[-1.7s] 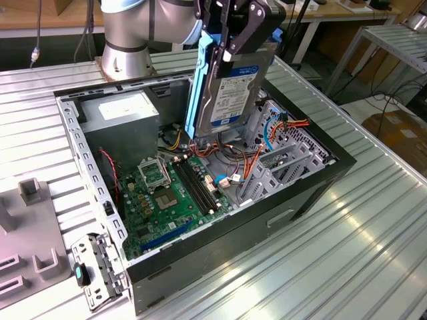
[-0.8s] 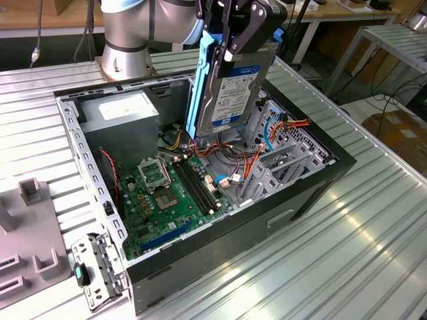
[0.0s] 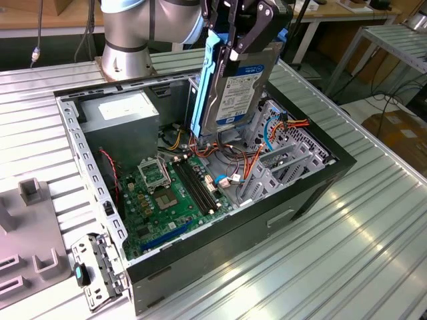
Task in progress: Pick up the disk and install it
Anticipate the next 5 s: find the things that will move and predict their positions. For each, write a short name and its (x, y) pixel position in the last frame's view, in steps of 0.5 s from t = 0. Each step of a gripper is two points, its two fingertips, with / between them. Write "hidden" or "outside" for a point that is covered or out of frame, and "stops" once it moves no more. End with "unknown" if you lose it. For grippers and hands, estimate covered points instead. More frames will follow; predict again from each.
hard drive in blue caddy: (236, 85) (242, 86) (248, 93) (254, 99) (261, 104) (268, 106) (275, 109) (282, 111) (290, 114) (295, 114) (300, 113)
gripper: (218, 63)/(229, 75) (224, 64)/(235, 76) (232, 72)/(244, 84) (238, 79)/(250, 92) (247, 80)/(260, 93) (256, 81)/(269, 93) (267, 83)/(280, 95) (275, 90)/(288, 102) (282, 93)/(295, 106) (291, 93)/(304, 105) (296, 93)/(309, 105)

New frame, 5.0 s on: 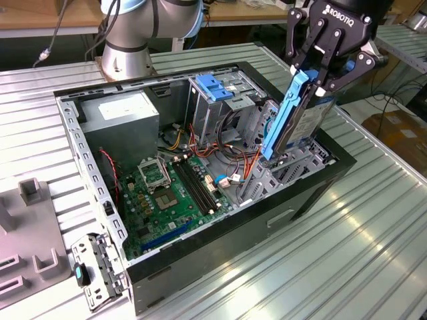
hard drive in blue caddy: (300, 113) (300, 115) (300, 116) (300, 117) (298, 119) (296, 124) (292, 134) (287, 147) (281, 160) (276, 173) (276, 173)
gripper: (296, 93)/(309, 105) (295, 95)/(309, 107) (297, 97)/(309, 108) (294, 97)/(307, 108) (293, 101)/(305, 112) (289, 110)/(301, 121) (289, 110)/(301, 122) (288, 110)/(301, 122) (287, 109)/(302, 123) (285, 112)/(300, 126) (288, 125)/(291, 128)

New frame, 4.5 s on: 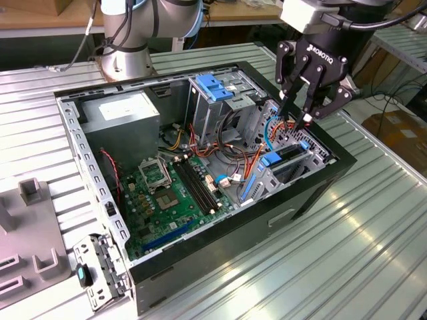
gripper: (285, 112)/(300, 126) (288, 125)/(291, 128) (289, 128)/(289, 128) (289, 128)/(289, 129) (289, 128)/(289, 129) (289, 128)/(289, 129) (289, 128)/(289, 129) (296, 126)/(297, 126) (301, 124)/(301, 124) (301, 124)/(301, 124) (306, 122)/(306, 122)

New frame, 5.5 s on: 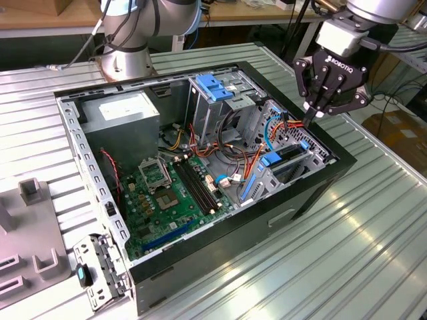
gripper: (309, 121)/(309, 121) (310, 121)/(310, 121) (310, 121)/(310, 121) (310, 121)/(310, 121) (310, 121)/(310, 121) (312, 119)/(313, 120) (316, 118)/(316, 118) (316, 118)/(317, 118) stops

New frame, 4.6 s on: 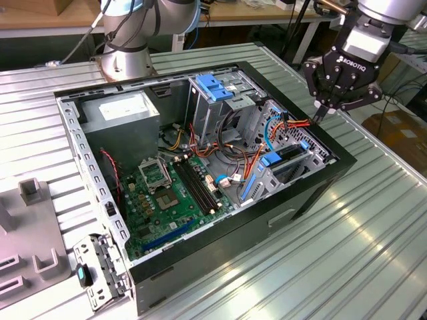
gripper: (319, 117)/(319, 118) (319, 118)/(319, 118) (319, 119)/(320, 119) (318, 119)/(322, 120) (316, 117)/(323, 120) (314, 117)/(325, 120) (312, 117)/(323, 120) (311, 117)/(322, 120) (309, 117)/(319, 120) stops

